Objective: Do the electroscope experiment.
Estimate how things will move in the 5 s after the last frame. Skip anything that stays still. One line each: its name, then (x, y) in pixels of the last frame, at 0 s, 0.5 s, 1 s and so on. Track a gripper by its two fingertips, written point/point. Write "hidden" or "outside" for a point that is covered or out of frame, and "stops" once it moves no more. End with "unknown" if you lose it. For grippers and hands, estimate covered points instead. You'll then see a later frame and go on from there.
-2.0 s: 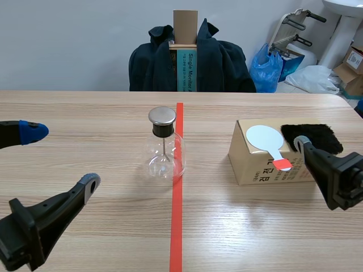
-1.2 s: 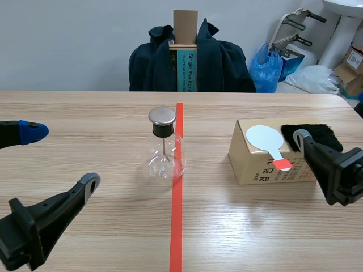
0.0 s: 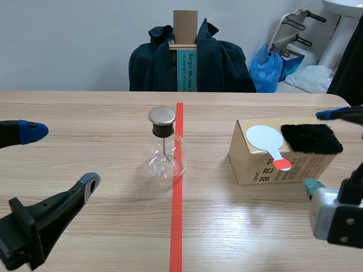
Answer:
white round paddle with red-taped handle: (269, 146) (269, 146) (269, 145) (270, 145) (273, 139) (282, 123) hidden hidden hidden hidden hidden
robot's left gripper: (47, 136)/(93, 174) (47, 136)/(93, 174) (47, 136)/(93, 174) (47, 136)/(93, 174) (47, 136)/(93, 174) (48, 140)/(93, 177) (61, 162)/(61, 162) (63, 153)/(63, 153) (117, 161)/(117, 161) (135, 163)/(135, 163) (135, 162)/(135, 162)
robot's right gripper: (306, 177)/(321, 114) (282, 188)/(292, 142) (269, 177)/(279, 133) (274, 165)/(279, 145) (279, 155)/(280, 154) (331, 98)/(331, 97) outside outside outside outside outside

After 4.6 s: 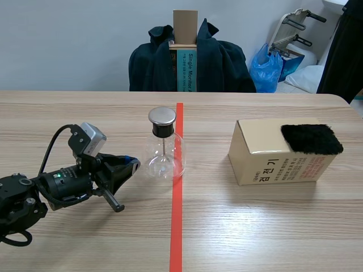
white round paddle with red-taped handle: hidden hidden (224, 53) (218, 77) (200, 90) (193, 97) (200, 100) (207, 103) (198, 106) (185, 109) (173, 112)
robot's right gripper: outside outside (233, 66)/(234, 65) (229, 87)/(229, 86) (212, 98)/(213, 97) (193, 119)/(194, 119) (188, 123)/(188, 123) (211, 114)/(212, 113) (226, 111)/(226, 111) (202, 118)/(202, 117) (187, 124)/(188, 123)

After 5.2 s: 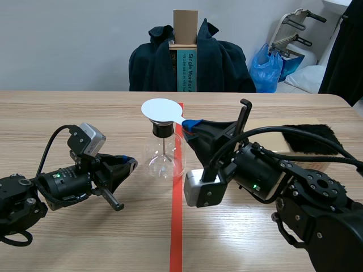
white round paddle with red-taped handle: (169, 114) (180, 109) (216, 101) hidden hidden hidden hidden hidden (340, 118) (333, 130) (327, 141)
robot's left gripper: (134, 162)/(134, 162) (134, 162)/(134, 162) (134, 162)/(134, 162) (134, 162)/(134, 162) (133, 162)/(133, 162) (77, 139)/(88, 159) (10, 143)/(20, 181) outside stops
robot's right gripper: (185, 125)/(185, 125) (195, 120)/(195, 119) (224, 110)/(224, 109) (255, 70)/(256, 69) outside outside outside outside (347, 136)/(348, 135) (322, 148)/(323, 148) (322, 162)/(322, 161)

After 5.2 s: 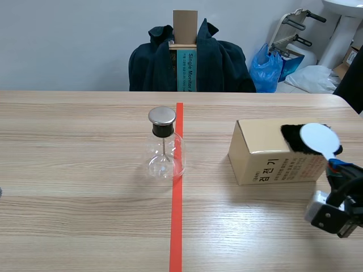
white round paddle with red-taped handle: (324, 146) (319, 147) (310, 146) (307, 148) (328, 147) (316, 147) (313, 147) hidden hidden hidden hidden
robot's left gripper: outside outside outside outside outside outside outside outside (46, 146)/(46, 146) (105, 160)/(105, 160) (131, 166)/(131, 166)
robot's right gripper: (332, 162)/(333, 161) (335, 161)/(336, 160) (322, 162)/(322, 161) (318, 166)/(319, 165) (333, 164)/(333, 164) (322, 165)/(322, 164) (330, 153)/(330, 152) outside outside stops

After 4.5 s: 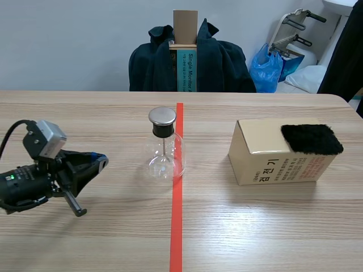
white round paddle with red-taped handle: hidden hidden hidden hidden (206, 66) (190, 87) (183, 110) (172, 113) (174, 112) (198, 102) (209, 98)
robot's left gripper: (105, 160)/(105, 160) (131, 166)/(131, 166) (134, 166)/(134, 166) stops
robot's right gripper: outside outside outside outside (227, 66)/(227, 65) (201, 100)/(202, 99) (198, 119)/(198, 118) (188, 124)/(188, 124) (186, 125)/(187, 125) (209, 111)/(210, 111) (221, 107)/(222, 106)

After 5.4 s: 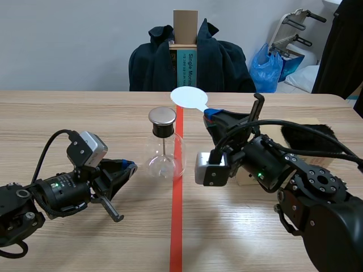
white round paddle with red-taped handle: (195, 103) (172, 113) (182, 107) (194, 103) (207, 99) (196, 102) (177, 110) (171, 113) stops
robot's right gripper: (208, 112)/(208, 112) (189, 123)/(189, 122) (188, 124)/(188, 124) (212, 110)/(212, 109) (222, 106)/(222, 105) (211, 110)/(211, 109) (189, 123)/(190, 122) stops

